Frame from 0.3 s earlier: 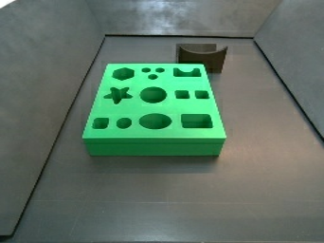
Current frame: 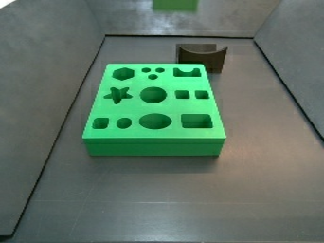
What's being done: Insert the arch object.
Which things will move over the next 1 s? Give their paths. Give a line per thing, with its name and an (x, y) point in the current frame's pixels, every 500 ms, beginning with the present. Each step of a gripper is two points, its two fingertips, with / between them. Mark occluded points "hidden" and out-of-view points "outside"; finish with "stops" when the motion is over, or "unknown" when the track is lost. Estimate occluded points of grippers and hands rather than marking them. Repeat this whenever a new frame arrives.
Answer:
green arch block: (175, 2) (192, 19) (191, 43)
robot gripper: outside (174, 8)/(214, 11) (175, 39)/(209, 40)

